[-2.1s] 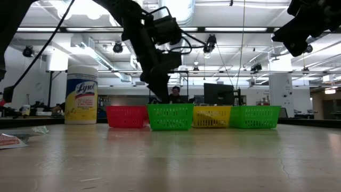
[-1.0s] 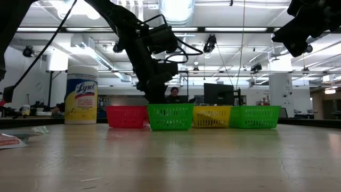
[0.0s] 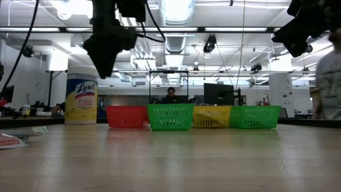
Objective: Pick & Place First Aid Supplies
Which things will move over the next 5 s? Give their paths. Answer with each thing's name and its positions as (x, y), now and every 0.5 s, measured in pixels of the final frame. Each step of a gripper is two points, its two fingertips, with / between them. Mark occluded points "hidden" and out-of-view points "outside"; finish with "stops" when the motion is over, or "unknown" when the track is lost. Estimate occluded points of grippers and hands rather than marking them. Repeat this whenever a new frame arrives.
robot's left gripper: (104, 76)/(108, 74) (70, 77)/(76, 75) (51, 99)/(58, 98) (40, 111)/(46, 110) (40, 115)/(46, 114) (39, 120)/(45, 120) (30, 132)/(36, 134) (32, 133)/(33, 133) (32, 132)/(32, 132) (52, 120)/(52, 120) (56, 116)/(56, 116)

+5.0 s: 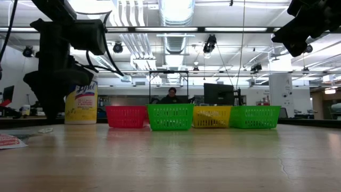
small green and white packet: (46, 130) (45, 130) (45, 130) (45, 131) (45, 131) (46, 131) (57, 127) (69, 124) (86, 118) (130, 95) (155, 75)
robot's left gripper: (56, 116)/(56, 116) (49, 116)/(58, 115) (50, 119)/(66, 118) (43, 128)/(60, 129) (43, 131)/(58, 132) (47, 132)/(57, 132) (53, 127)/(60, 127) (67, 122)/(73, 122) (85, 117)/(91, 115) (129, 94)/(134, 91) (154, 67)/(158, 63)

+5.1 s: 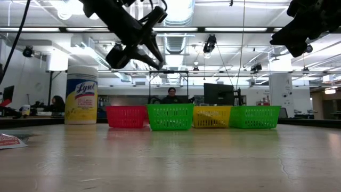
small green and white packet: (159, 71) (163, 82) (168, 92) (168, 102) (166, 112) hidden hidden hidden hidden hidden hidden
robot's left gripper: (157, 64)/(161, 60) (169, 65)/(172, 63) (170, 83)/(173, 82) (163, 104)/(166, 104) (164, 106)/(167, 106) (162, 105)/(169, 104) (140, 79)/(149, 75) (113, 55)/(121, 48) (96, 43)/(101, 33) (70, 61)/(71, 51) (37, 94)/(30, 91)

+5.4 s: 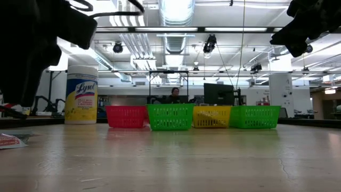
robot's left gripper: (30, 100)/(20, 97) (42, 100)/(32, 99) (41, 109)/(28, 110) (28, 122)/(10, 124) (26, 123)/(12, 124) (19, 124)/(13, 124) (7, 124)/(7, 124) (12, 116)/(12, 116) (28, 116)/(22, 115) (32, 117)/(17, 116) (29, 123)/(16, 124)

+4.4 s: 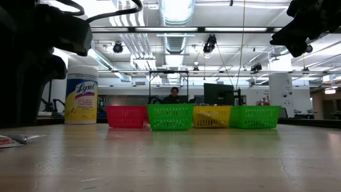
robot's left gripper: (32, 116)/(17, 115) (30, 122)/(16, 123) (27, 124)/(22, 125) (29, 124)/(21, 125) (29, 125)/(18, 127) (28, 127)/(24, 127) (26, 128)/(26, 128) (26, 126)/(26, 126) (35, 98)/(35, 98) (60, 105)/(56, 105) (38, 127)/(31, 127)

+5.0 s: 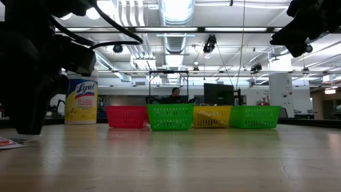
flat grey-white packet: (23, 137) (22, 137) (22, 137) (24, 134) (35, 122) (47, 109) (120, 60) (139, 70) (142, 89) (134, 99) (130, 108)
robot's left gripper: (38, 127)/(31, 127) (37, 134)/(30, 132) (34, 131)/(27, 126) (31, 134)/(26, 129) (39, 131)/(39, 130) (61, 102)/(61, 102) (124, 52)/(124, 52) (141, 59)/(141, 59) (146, 82)/(146, 82) (135, 91)/(135, 91) (132, 101)/(132, 101)

